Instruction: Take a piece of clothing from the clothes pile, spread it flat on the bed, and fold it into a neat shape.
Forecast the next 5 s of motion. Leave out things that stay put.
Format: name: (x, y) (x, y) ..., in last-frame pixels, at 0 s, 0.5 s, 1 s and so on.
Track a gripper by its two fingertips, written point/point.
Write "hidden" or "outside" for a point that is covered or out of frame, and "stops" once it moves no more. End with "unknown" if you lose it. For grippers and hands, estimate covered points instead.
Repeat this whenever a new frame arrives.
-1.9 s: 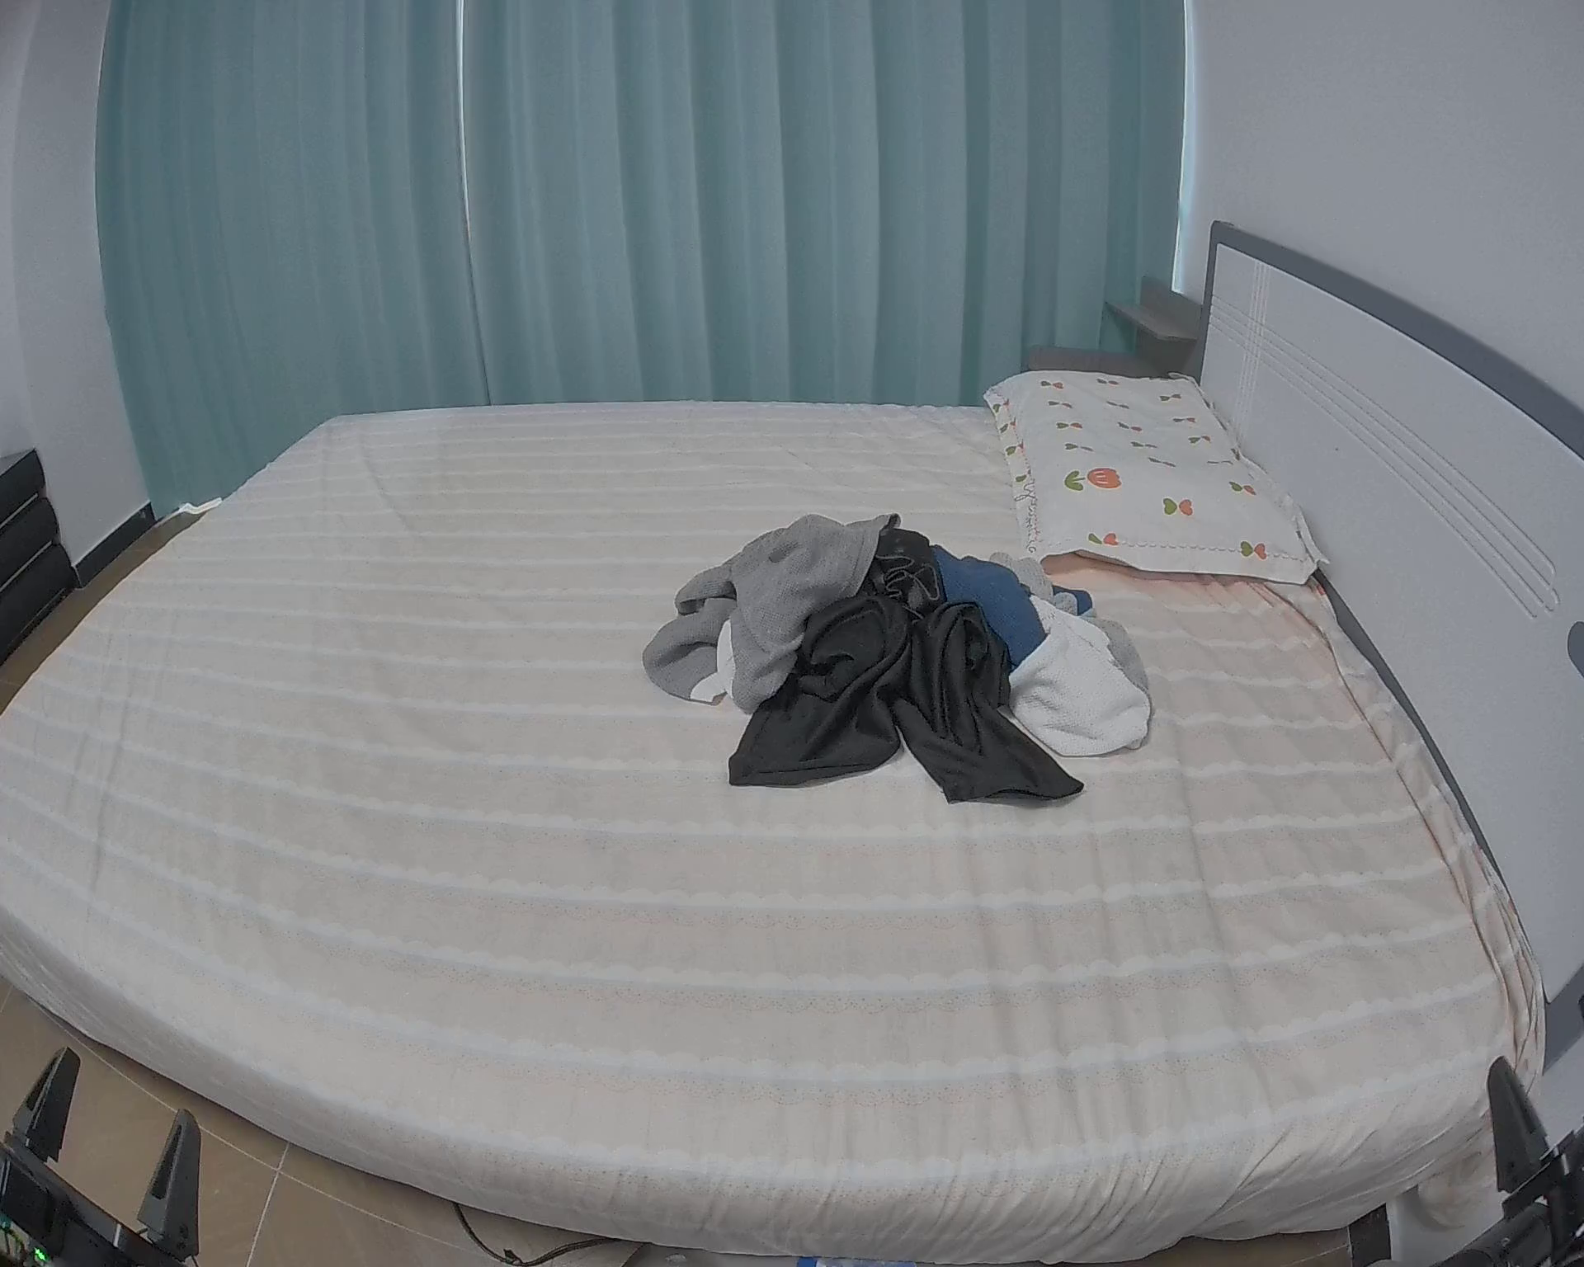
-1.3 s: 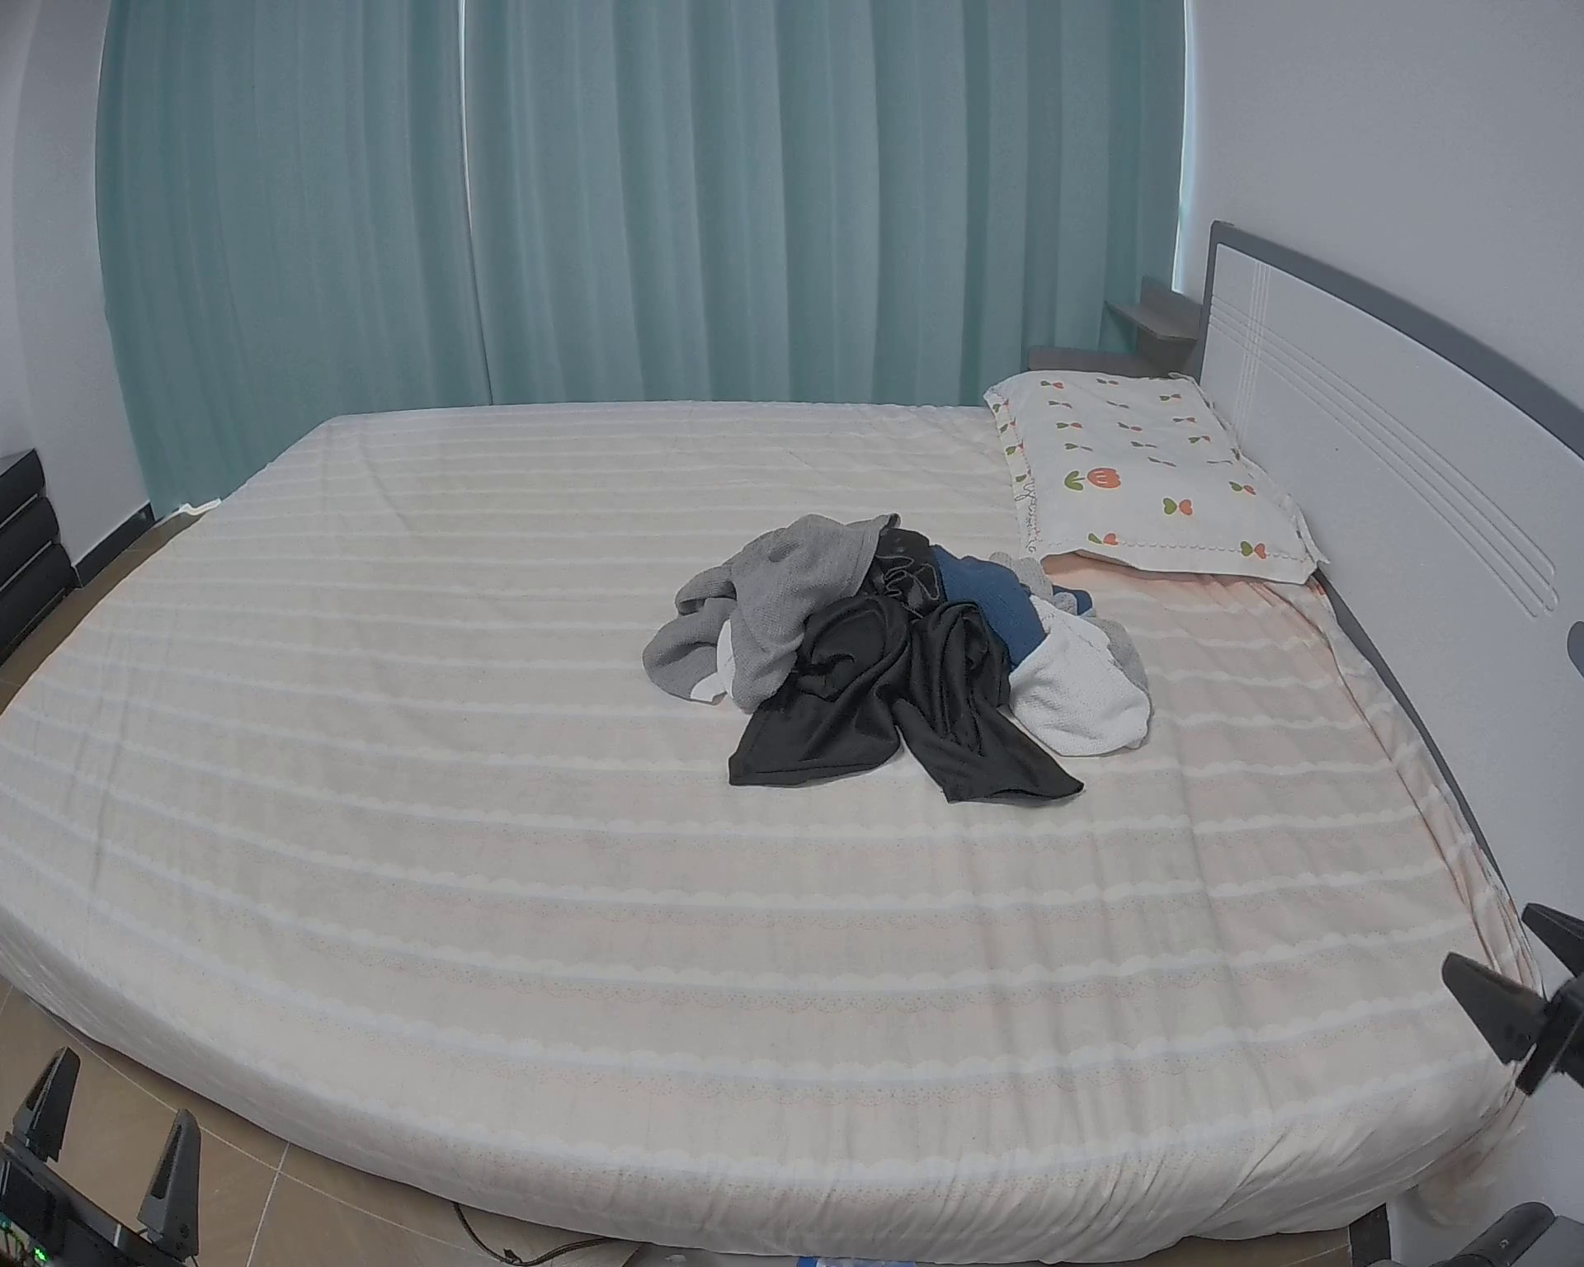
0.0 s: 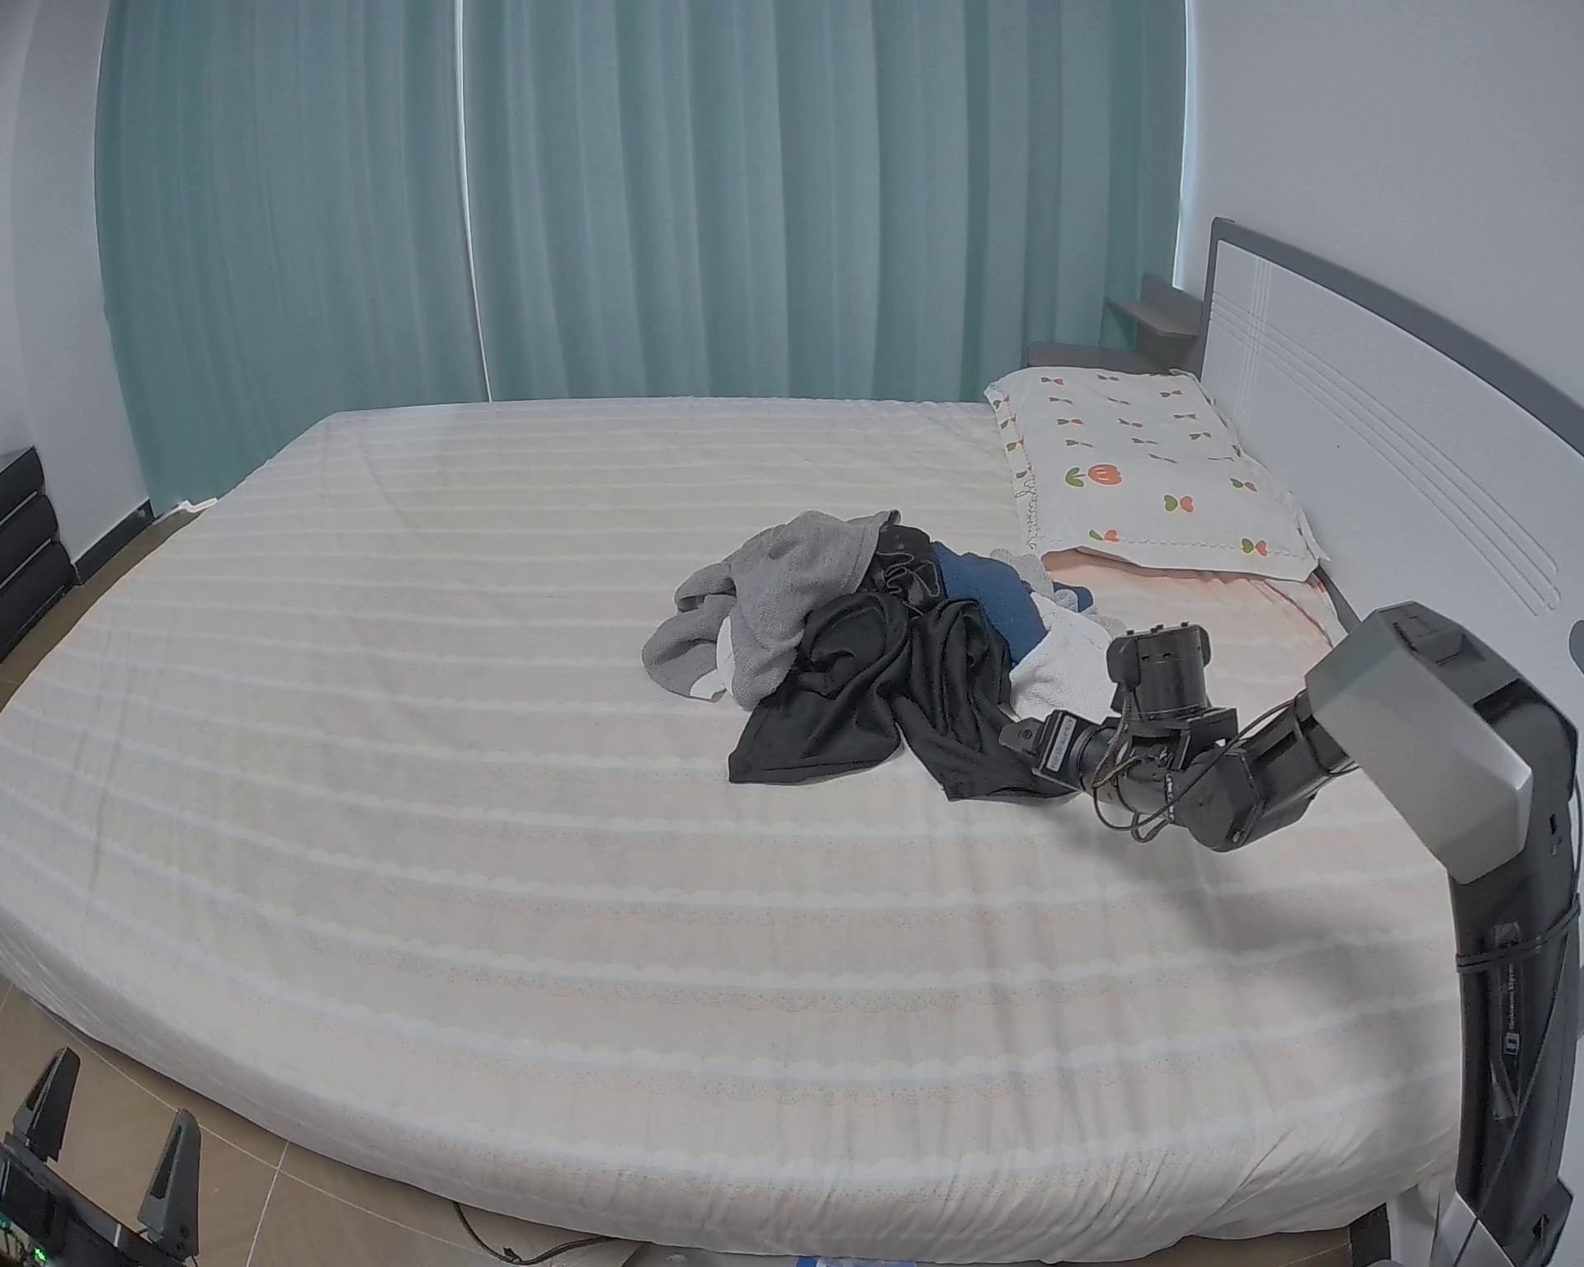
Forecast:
black T-shirt: (896, 695) (896, 695) (896, 695) (891, 700) (895, 711) (896, 713) (896, 713) (896, 713) (896, 713) (899, 714) (922, 719)
robot's right gripper: (1006, 731)/(1092, 767) (982, 741)/(1065, 776) (1016, 759)/(1020, 761) (1021, 798)/(1025, 801) (1067, 793)/(1070, 797) (1115, 668)/(1118, 674) (1047, 688)/(1107, 751) (993, 721)/(1070, 777) (987, 790)/(1058, 817) (1021, 798)/(1026, 800) (1031, 772)/(1036, 776)

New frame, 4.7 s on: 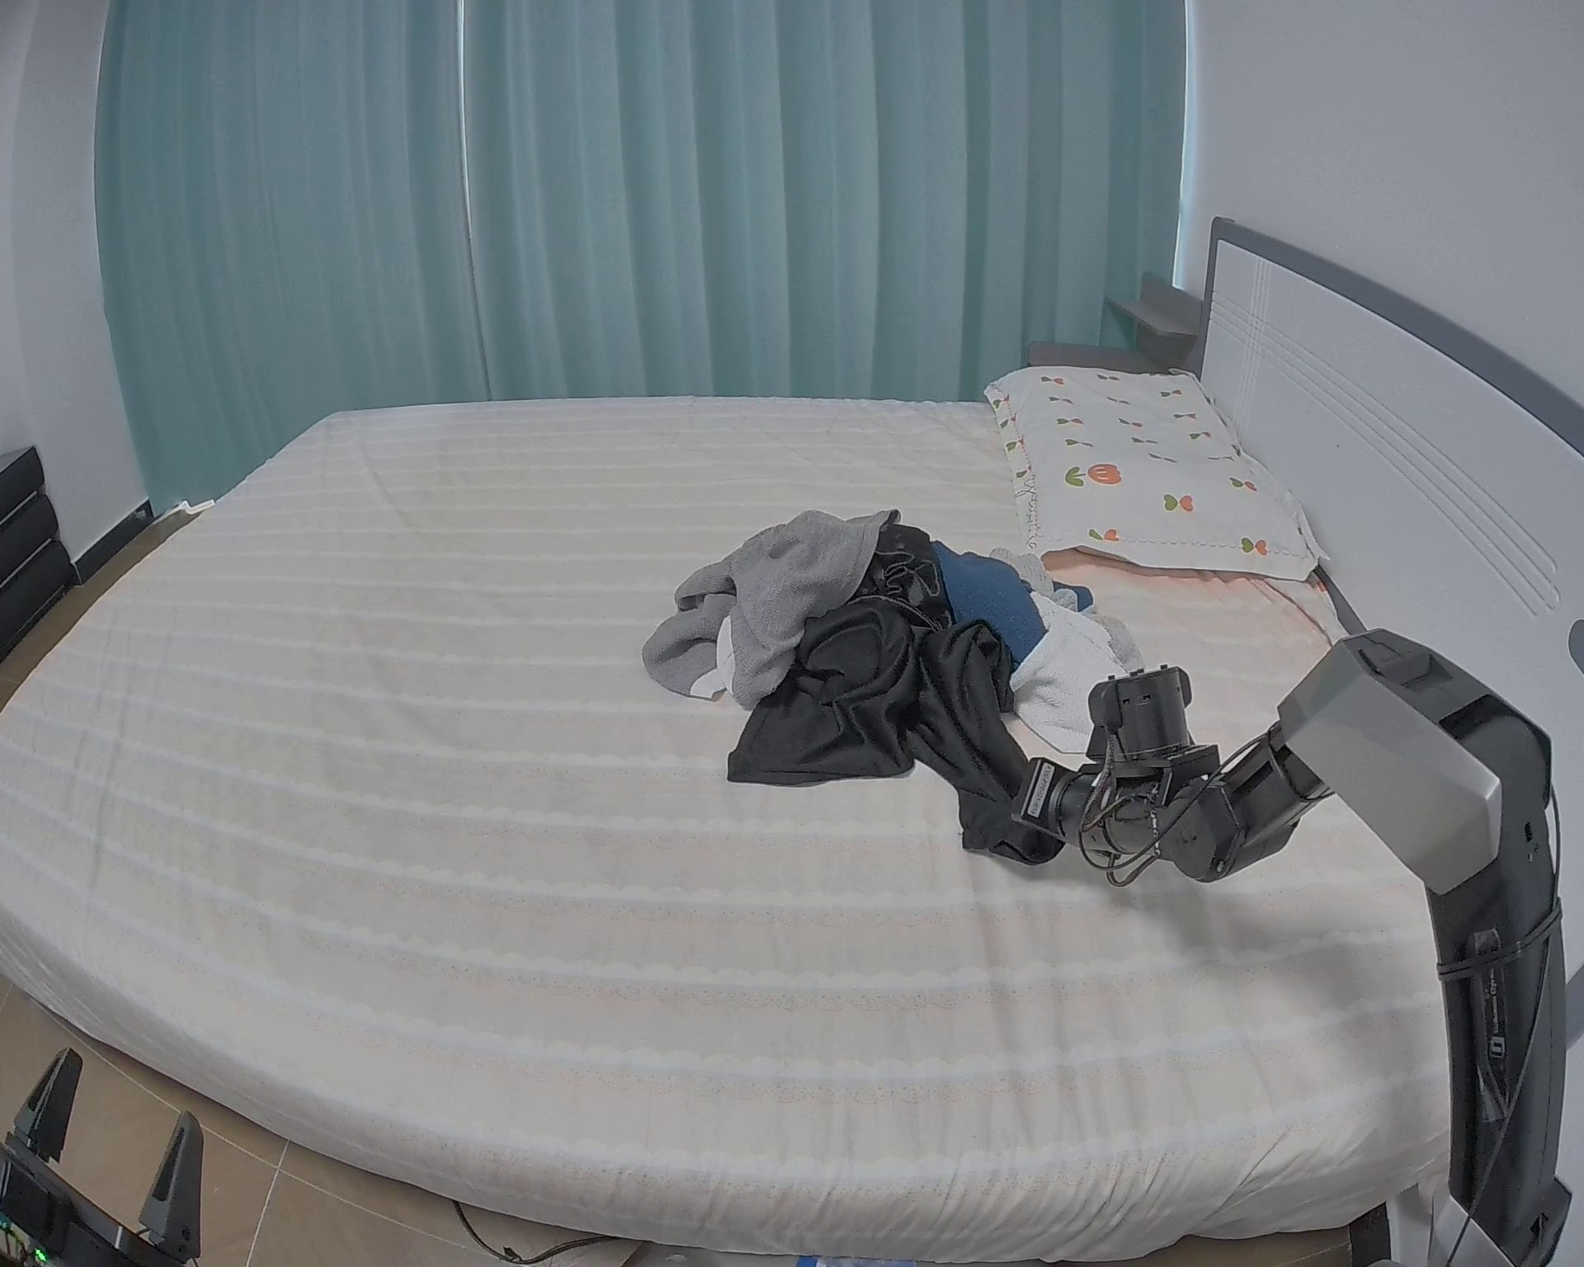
black T-shirt: (901, 715) (936, 721) (971, 728) (988, 724) (992, 720) (999, 711) (1005, 708) (1005, 721) (993, 740) (927, 711) (888, 796)
robot's left gripper: (79, 1055)/(191, 1117) (79, 1055)/(192, 1118) (5, 975)/(99, 1037) (84, 801)/(196, 862) (385, 823)/(509, 864) (659, 856)/(778, 884) (742, 854)/(851, 867) (767, 841)/(794, 841) (705, 715)/(711, 713) (573, 613)/(580, 609) (575, 735)/(580, 730)
robot's right gripper: (1018, 794)/(1024, 797) (1053, 723)/(1057, 728) (1078, 629)/(1082, 636) (1103, 514)/(1105, 522) (1122, 467)/(1124, 475) (1127, 424)/(1130, 433) (1124, 419)/(1126, 428) (1139, 441)/(1142, 449) (1116, 504)/(1121, 510) (1116, 420)/(1121, 426) (1076, 644)/(1081, 650)

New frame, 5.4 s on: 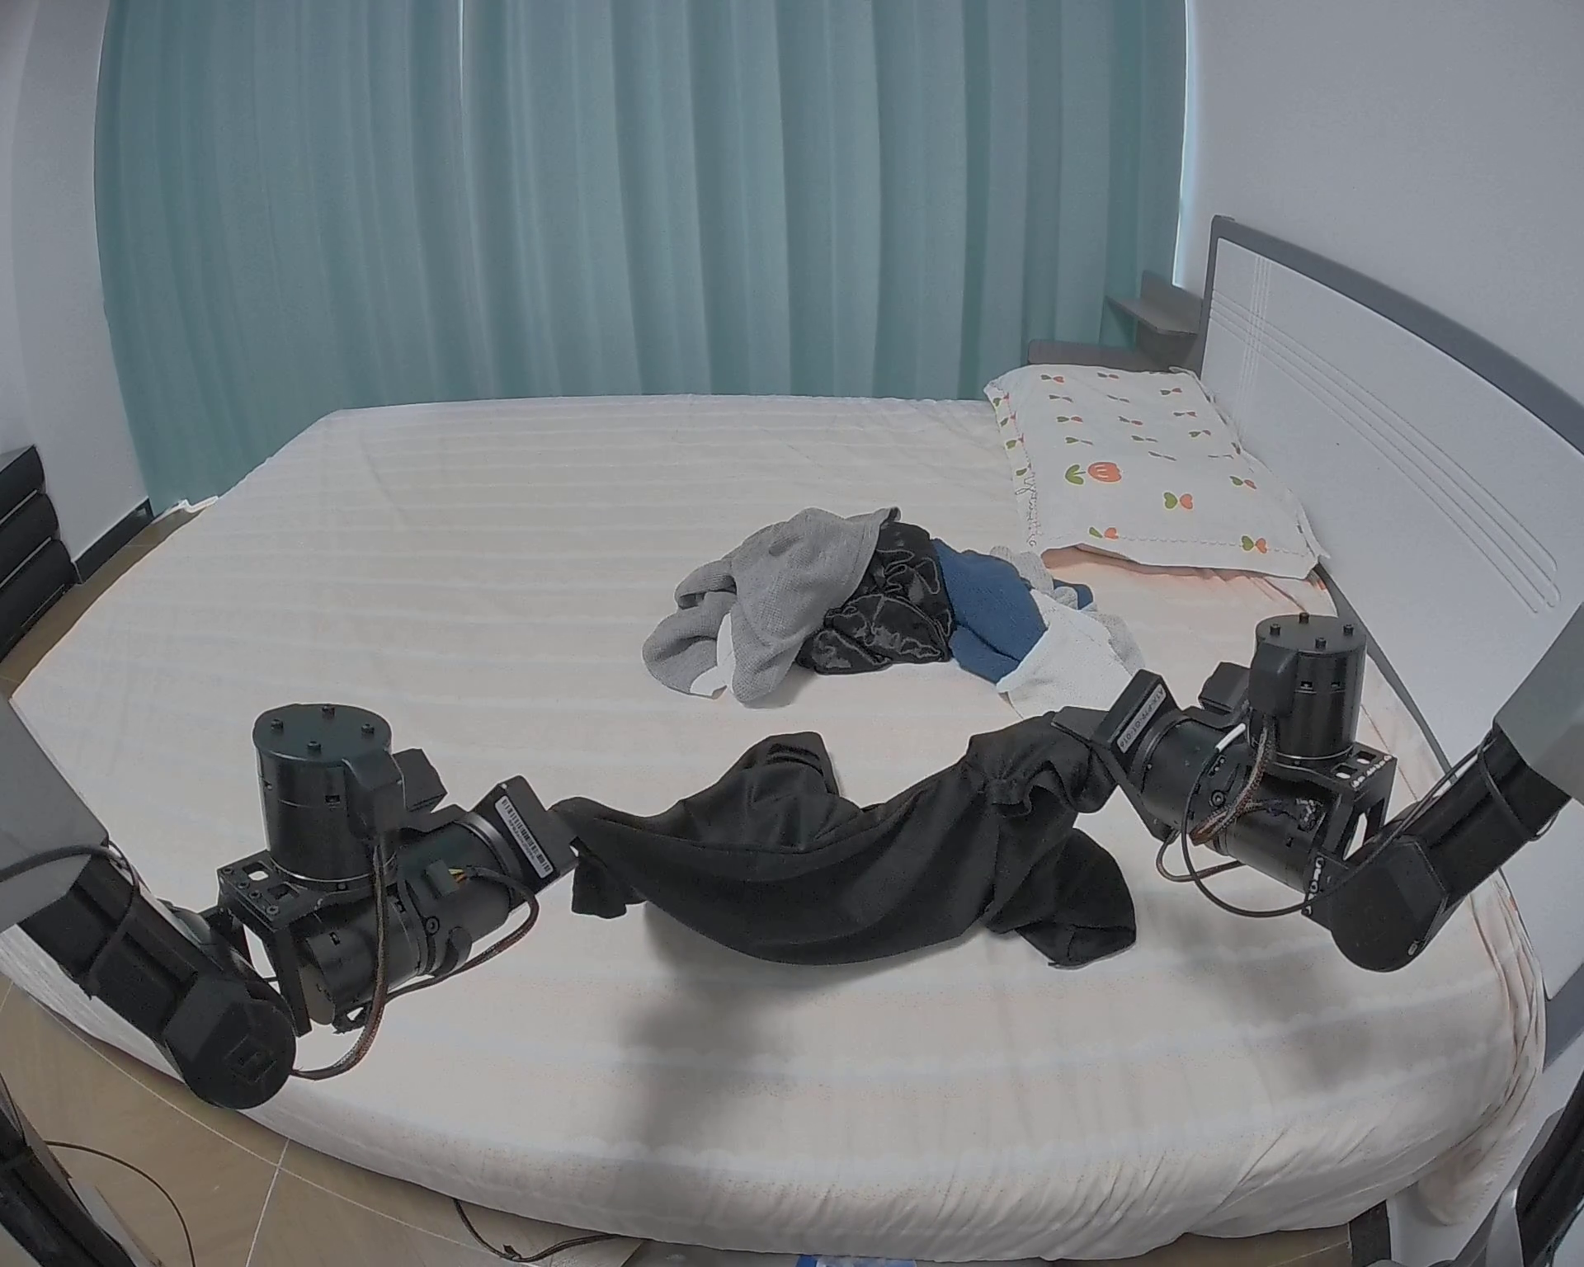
black T-shirt: (876, 854) (866, 817) (872, 810) (889, 807) (922, 807) (941, 802) (941, 804) (941, 809) (941, 814) (938, 779) (942, 745)
robot's left gripper: (581, 822)/(586, 818) (577, 826)/(582, 822) (563, 810)/(568, 805) (549, 790)/(554, 786) (541, 779)/(546, 774) (531, 767)/(535, 762) (523, 759)/(528, 753) (520, 755)/(525, 750) (523, 758)/(527, 753) (511, 735)/(515, 730) (481, 670)/(487, 665)
robot's right gripper: (1067, 709)/(1071, 715) (1083, 691)/(1087, 697) (1084, 692)/(1088, 698) (1090, 680)/(1093, 686) (1101, 657)/(1104, 664) (1113, 638)/(1117, 645) (1116, 637)/(1120, 644) (1121, 639)/(1124, 645) (1122, 641)/(1125, 648) (1183, 569)/(1186, 576) (1331, 416)/(1333, 426)

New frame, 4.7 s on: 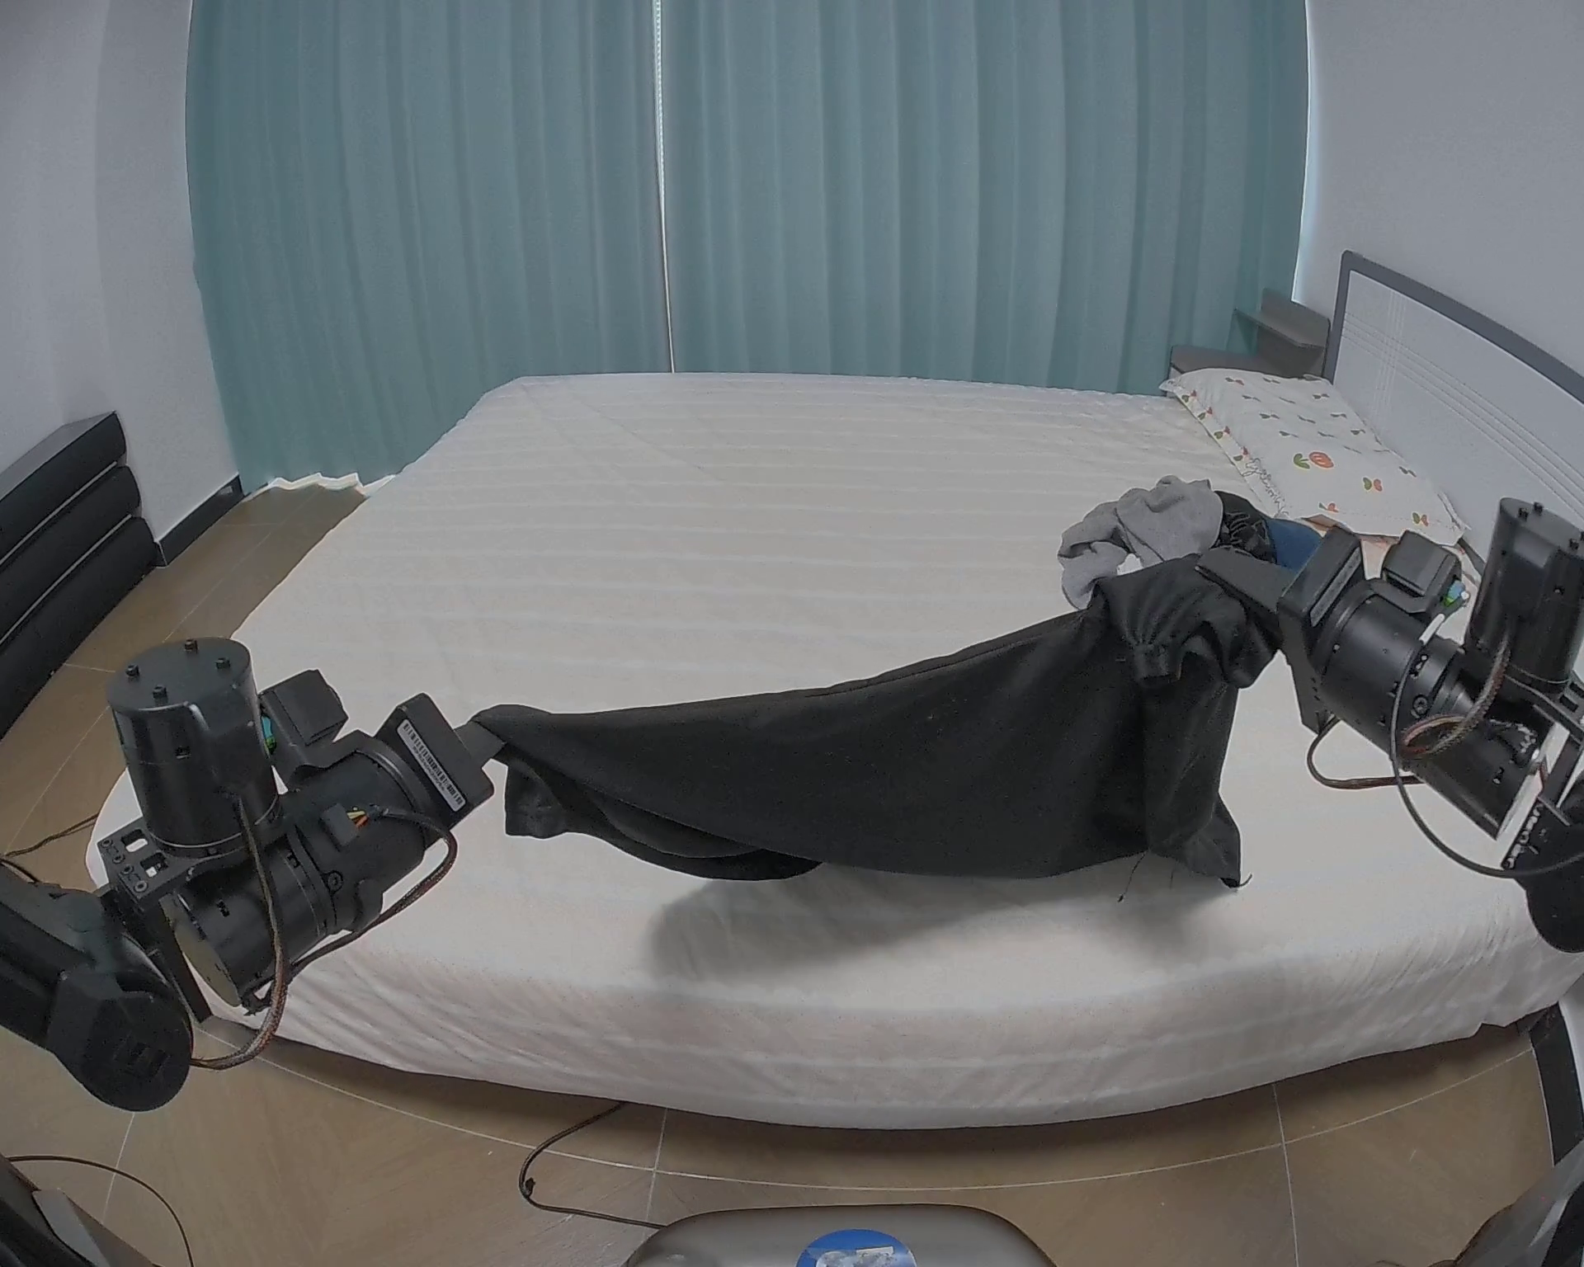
black T-shirt: (936, 755) (946, 739) (956, 724) (954, 752) (943, 809) (931, 876) (928, 918) (925, 948) stops
robot's left gripper: (503, 722)/(509, 718) (462, 599)/(468, 593) (506, 416)/(513, 409) (604, 499)/(610, 494) (658, 583)/(664, 579) (649, 667)/(655, 664) (655, 708)/(661, 704) (663, 749)/(675, 742) (587, 770)/(672, 704) (541, 749)/(614, 673) (542, 796)/(616, 716)
robot's right gripper: (1229, 539)/(1231, 546) (1400, 254)/(1401, 265) (1294, 126)/(1297, 135) (1166, 260)/(1170, 267) (1133, 384)/(1138, 389) (1113, 485)/(1118, 491) (1090, 574)/(1094, 578) (1078, 639)/(1084, 644) (1067, 605)/(1135, 667) (1063, 662)/(1137, 716) (1068, 633)/(1137, 688)

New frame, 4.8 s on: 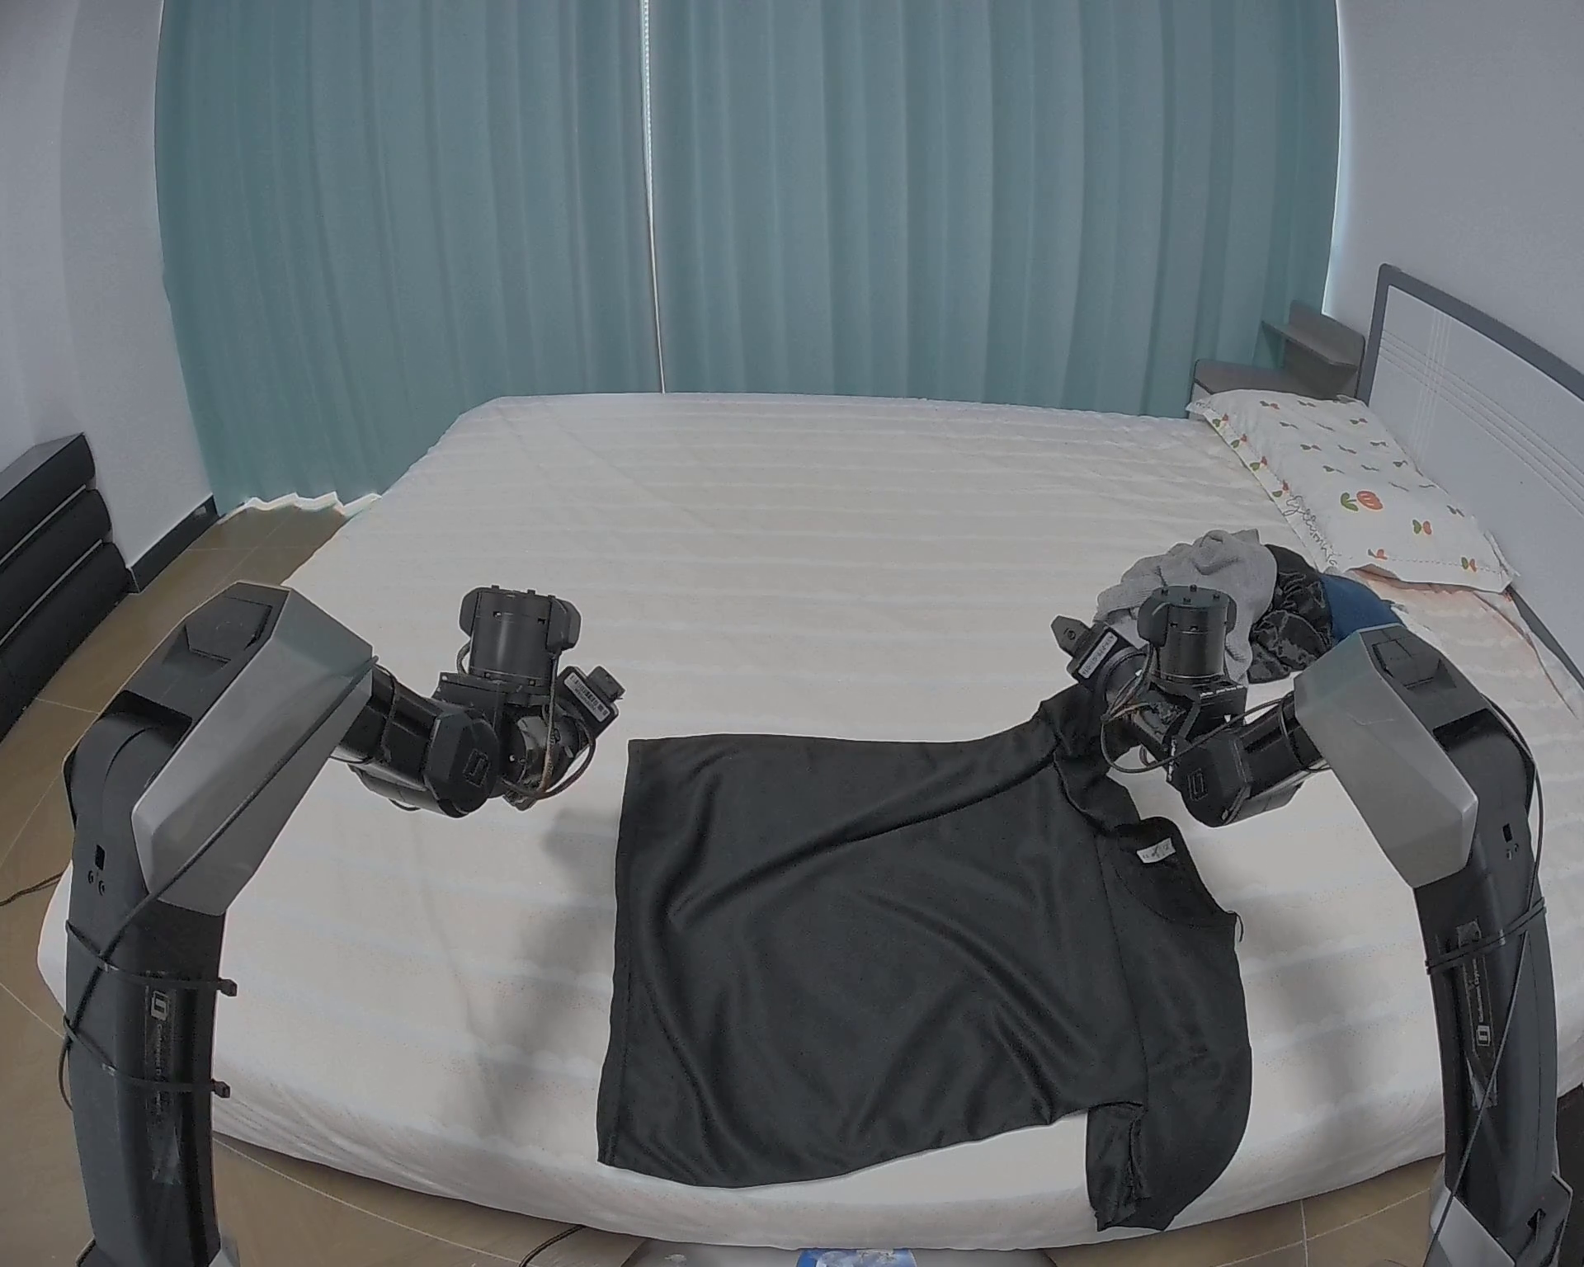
black T-shirt: (923, 950) (923, 950) (923, 950) (923, 950) (923, 950) (923, 950) (925, 948) (927, 948) (929, 948) (930, 934) (928, 901)
robot's left gripper: (544, 778)/(617, 702) (516, 829)/(594, 741) (506, 859)/(570, 759) (501, 917)/(557, 817) (505, 940)/(562, 843) (507, 950)/(565, 854) (509, 955)/(568, 859) (518, 966)/(578, 873) (517, 968)/(578, 875) (528, 979)/(591, 888) (530, 986)/(593, 895)
robot's right gripper: (1072, 611)/(1140, 668) (1083, 592)/(1153, 652) (1092, 661)/(1178, 700) (1052, 783)/(1150, 785) (1087, 789)/(1180, 794) (1091, 799)/(1184, 802) (1143, 780)/(1148, 780) (1174, 754)/(1179, 756) (1142, 736)/(1218, 773) (1162, 764)/(1220, 839) (1177, 772)/(1228, 852)

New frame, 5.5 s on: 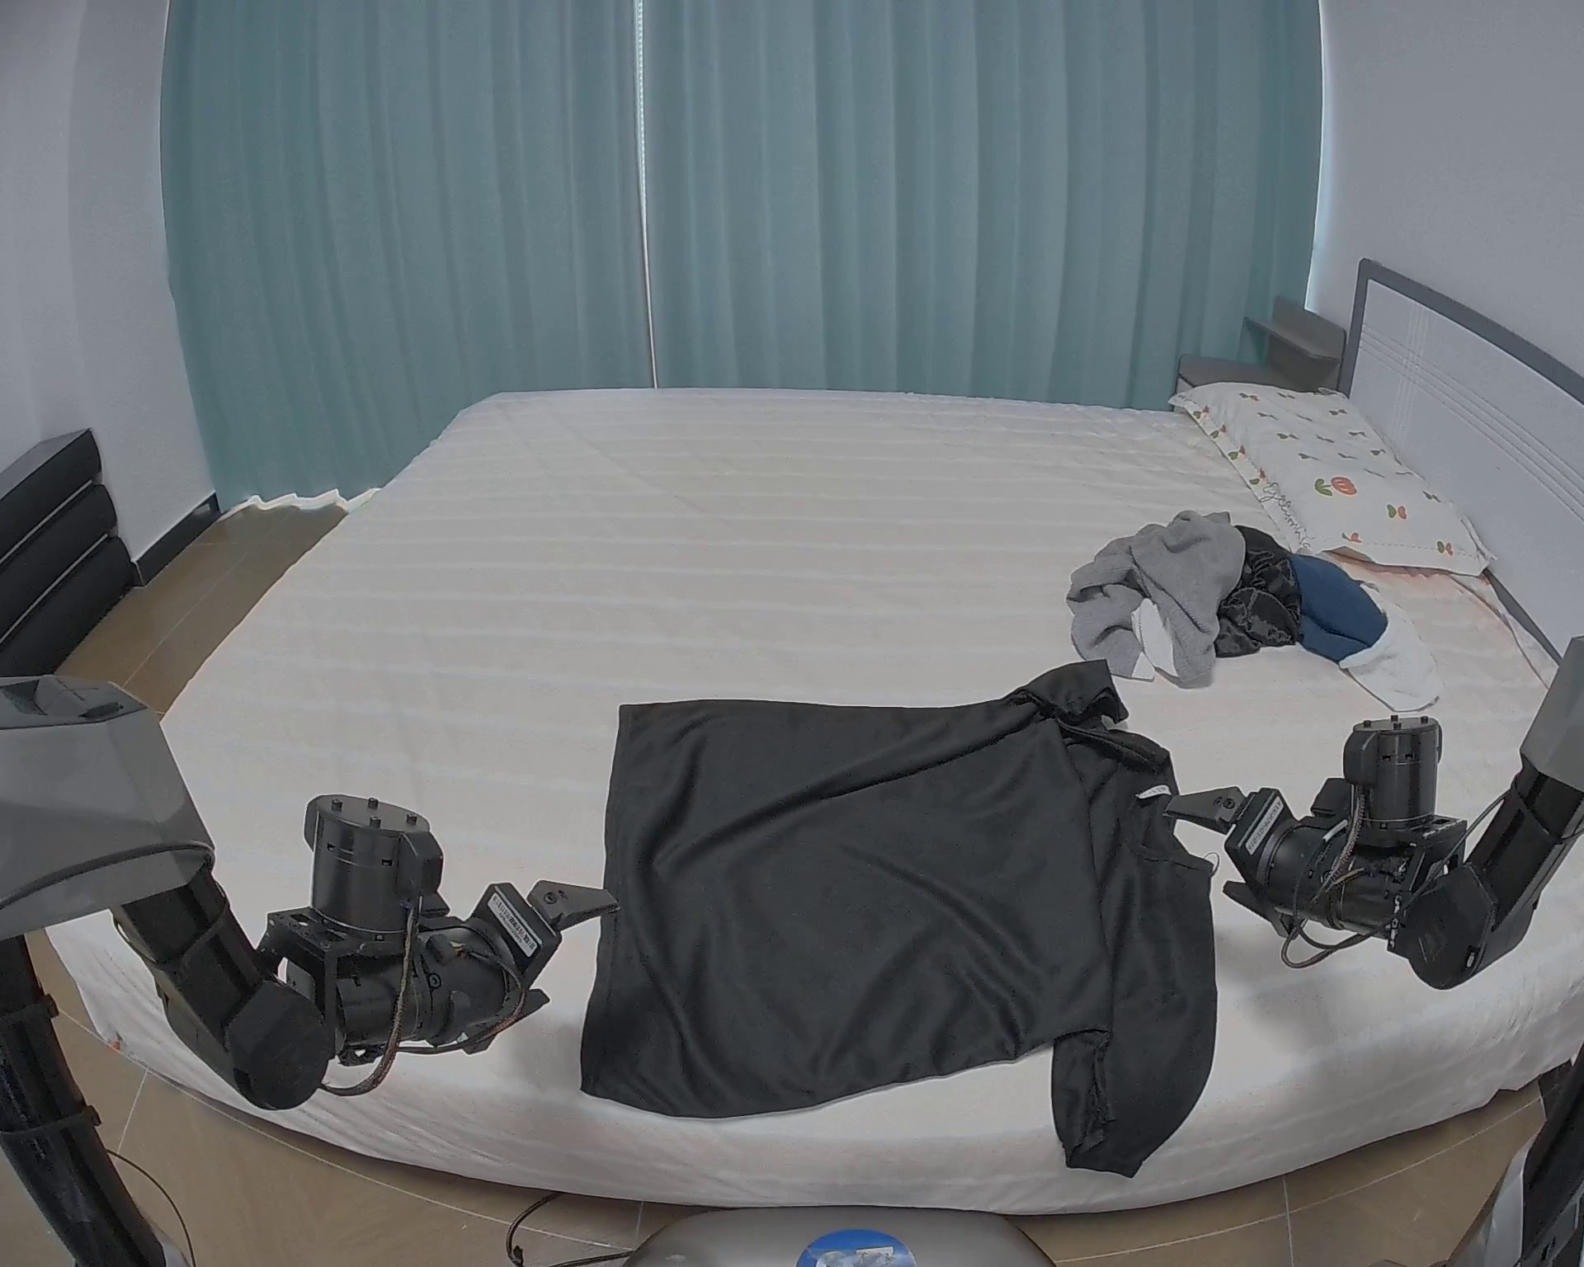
black T-shirt: (906, 901) (829, 906) (826, 874) (824, 859) (824, 859) (824, 859) (824, 855) (824, 854) (826, 854) (834, 855) (841, 859)
robot's left gripper: (543, 994)/(609, 905) (539, 993)/(605, 904) (515, 1007)/(588, 926) (493, 1064)/(576, 997) (489, 1067)/(578, 1014) (502, 1032)/(589, 976) (511, 990)/(516, 986) (482, 976)/(486, 973) (481, 978)/(486, 974) (469, 990)/(474, 987) (455, 1002)/(461, 999)
robot's right gripper: (1179, 796)/(1232, 874) (1169, 812)/(1224, 889) (1154, 838)/(1213, 909) (1144, 850)/(1205, 920) (1133, 866)/(1196, 935) (1128, 873)/(1191, 940) (1100, 900)/(1166, 963) (1066, 926)/(1136, 980) (1095, 957)/(1103, 963) (1158, 970)/(1163, 972) (1197, 976)/(1201, 978)

